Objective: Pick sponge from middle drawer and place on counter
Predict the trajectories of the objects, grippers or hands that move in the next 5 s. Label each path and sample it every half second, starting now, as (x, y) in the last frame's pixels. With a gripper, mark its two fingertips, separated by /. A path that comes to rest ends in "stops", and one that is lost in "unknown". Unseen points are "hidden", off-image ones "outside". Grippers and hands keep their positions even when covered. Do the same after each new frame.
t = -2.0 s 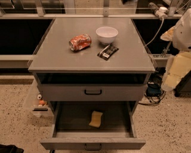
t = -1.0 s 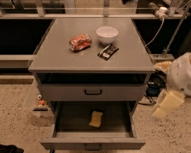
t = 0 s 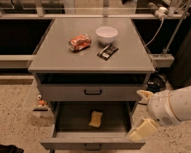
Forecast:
robot gripper with yellow fingers: (129, 140)/(137, 92) (120, 144)/(131, 101) (107, 147)/(123, 112) (103, 144)/(120, 114) (101, 139)/(118, 112) (98, 133)/(118, 110) (96, 127)/(118, 108) (93, 135)/(114, 111) (93, 136)/(114, 110) (90, 135)/(112, 110) (83, 132)/(105, 110)

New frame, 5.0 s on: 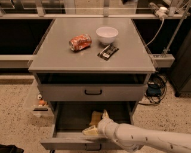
robot gripper with yellow fingers: (83, 132)/(105, 110) (82, 132)/(105, 110) (85, 131)/(107, 111) (88, 129)/(110, 110) (89, 127)/(110, 111) (86, 126)/(107, 111) (79, 127)/(101, 113) (79, 129)/(98, 116) (82, 126)/(95, 117) (86, 123)/(93, 118) (87, 122)/(92, 118)

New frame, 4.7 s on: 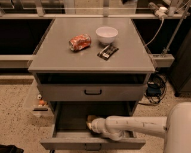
yellow sponge: (93, 121) (93, 121) (104, 116) (115, 112) (120, 112) (122, 112) (124, 111) (134, 97) (140, 79) (141, 76) (138, 66)
robot gripper with yellow fingers: (87, 123)/(92, 118) (87, 122)/(92, 118) (99, 118)/(104, 113) (110, 115)/(116, 108) (115, 115)/(121, 108) (117, 116)/(123, 108) (119, 114)/(125, 106) (129, 103)/(135, 90) (135, 87)/(140, 71) (136, 84)/(141, 68) (134, 74)/(138, 57)

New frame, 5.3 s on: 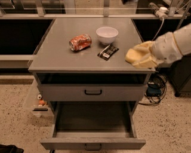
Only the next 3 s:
yellow sponge: (135, 56) (127, 46) (122, 44) (122, 47) (121, 50) (121, 54) (123, 56)
robot gripper with yellow fingers: (132, 65)/(135, 48) (125, 54)/(126, 38) (119, 51)/(121, 37) (120, 54)/(121, 41) (118, 56)/(120, 44) (119, 62)/(119, 47) (124, 71)/(119, 46)

